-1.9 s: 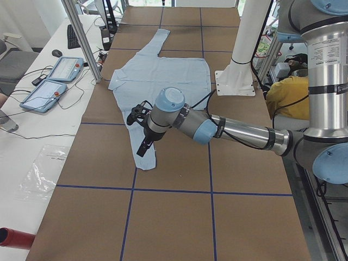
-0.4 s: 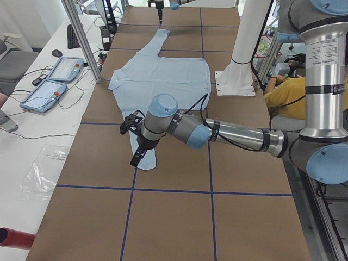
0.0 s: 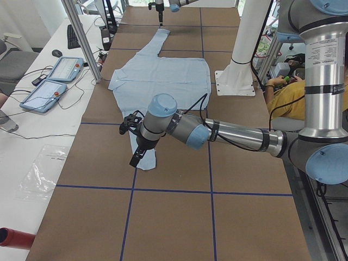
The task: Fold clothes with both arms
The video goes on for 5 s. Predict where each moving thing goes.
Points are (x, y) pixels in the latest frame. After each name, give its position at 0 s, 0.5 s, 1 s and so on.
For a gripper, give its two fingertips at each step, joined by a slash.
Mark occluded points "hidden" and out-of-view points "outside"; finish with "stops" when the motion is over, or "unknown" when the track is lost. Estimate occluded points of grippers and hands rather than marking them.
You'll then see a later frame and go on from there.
robot's right gripper: (162, 27)/(162, 23) (160, 29)/(160, 25) (160, 31)/(161, 27) (161, 33)/(162, 30) (159, 31)/(159, 30) (155, 28)/(155, 28) (153, 40)/(153, 40) (147, 53)/(147, 53) (137, 67)/(138, 67) (137, 76)/(137, 76) (139, 79)/(139, 79)

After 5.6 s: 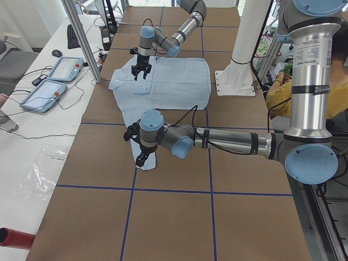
light blue shirt: (157, 92) (157, 92) (157, 92) (157, 92) (157, 92) (157, 92) (157, 92) (157, 91) (158, 89) (159, 87) (160, 85)
robot's left gripper: (142, 164)/(152, 150) (142, 170)/(151, 155) (137, 177)/(143, 163) (140, 171)/(144, 159) (142, 171)/(146, 161) (143, 172)/(147, 162) (144, 171)/(147, 161) (146, 163)/(146, 162) (142, 135)/(142, 135) (145, 96)/(145, 96) (152, 73)/(152, 73)
robot's right gripper: (137, 81)/(144, 80) (139, 77)/(149, 75) (145, 66)/(154, 65) (146, 55)/(153, 54) (147, 54)/(154, 53) (148, 55)/(155, 53) (149, 56)/(155, 54) (149, 57)/(156, 55) (151, 57)/(157, 55) (153, 56)/(158, 54) (154, 55)/(159, 53)

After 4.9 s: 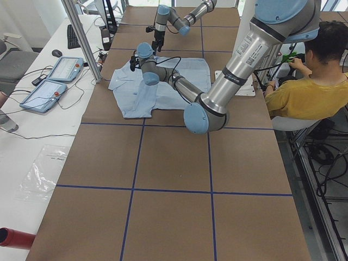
robot's left gripper: (151, 76)/(151, 76) (147, 63)/(147, 63) (148, 62)/(147, 62) (156, 61)/(156, 61) (159, 60)/(159, 57) (164, 64)/(162, 53) (168, 73)/(166, 62) (169, 78)/(166, 67) stops
robot's right gripper: (154, 55)/(159, 53) (156, 52)/(161, 49) (159, 46)/(163, 44) (160, 44)/(164, 41) (161, 43)/(165, 41) (166, 46)/(171, 45) (185, 54)/(190, 51) (198, 59)/(203, 53) (203, 63)/(206, 57) (202, 62)/(204, 59) (202, 60)/(202, 60)

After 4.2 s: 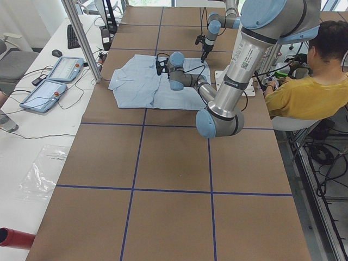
robot's left gripper: (169, 78)/(167, 67) (169, 78)/(167, 67) (169, 80)/(168, 69) (178, 88)/(176, 77) (194, 100)/(191, 89) (200, 107)/(198, 97) (202, 110)/(200, 100) (204, 110)/(202, 102) (205, 108)/(204, 106) (206, 103)/(206, 102) (213, 95)/(213, 95)
robot's right gripper: (202, 63)/(205, 58) (202, 62)/(204, 59) (202, 59)/(202, 59) (201, 57)/(201, 57) (203, 57)/(203, 57) (204, 58)/(204, 57) (204, 58)/(204, 58) (204, 58)/(204, 58) (204, 58)/(204, 58) (204, 58)/(204, 58) (204, 54)/(204, 54)

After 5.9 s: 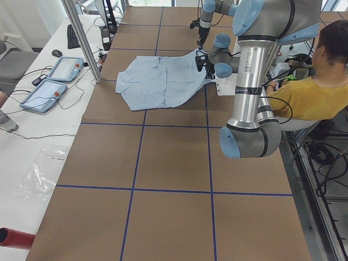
light blue shirt: (163, 80) (158, 81) (154, 81) (149, 82) (147, 82) stops
robot's left gripper: (206, 78)/(206, 78) (188, 77)/(188, 77) (168, 85)/(168, 85) (148, 93)/(148, 93) (137, 102)/(137, 102) (133, 103)/(133, 103) (131, 103)/(131, 103) (131, 104)/(131, 104) (130, 107)/(130, 105) stops
robot's right gripper: (200, 50)/(200, 50) (185, 46)/(185, 46) (168, 43)/(168, 43) (155, 46)/(155, 46) (143, 52)/(143, 52) (139, 55)/(139, 55) (138, 55)/(138, 55) (138, 55)/(138, 55) (137, 56)/(139, 54) (138, 52)/(145, 48) (156, 54)/(164, 52)

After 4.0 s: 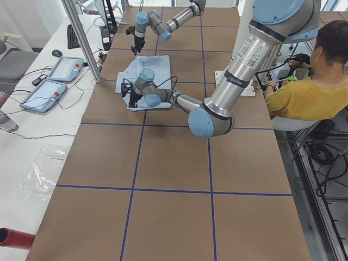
light blue shirt: (145, 83) (145, 83) (145, 83) (145, 83) (145, 83) (145, 83) (147, 82) (149, 81) (161, 73) (177, 67) (188, 65)
robot's left gripper: (130, 107)/(130, 105) (131, 108)/(131, 104) (132, 108)/(132, 104) (132, 108)/(132, 105) (133, 111)/(133, 107) (133, 111)/(133, 108) (133, 111)/(133, 107) (133, 110)/(133, 107) (134, 108)/(134, 104) (138, 104)/(138, 100) (153, 95)/(152, 90)
robot's right gripper: (136, 56)/(139, 53) (140, 52)/(146, 48) (157, 55)/(165, 52) (161, 56)/(168, 54) (162, 57)/(169, 55) (164, 58)/(170, 56) (167, 59)/(170, 58) (170, 57)/(170, 57) (188, 47)/(188, 47) (217, 42)/(217, 42) (229, 43)/(229, 43)

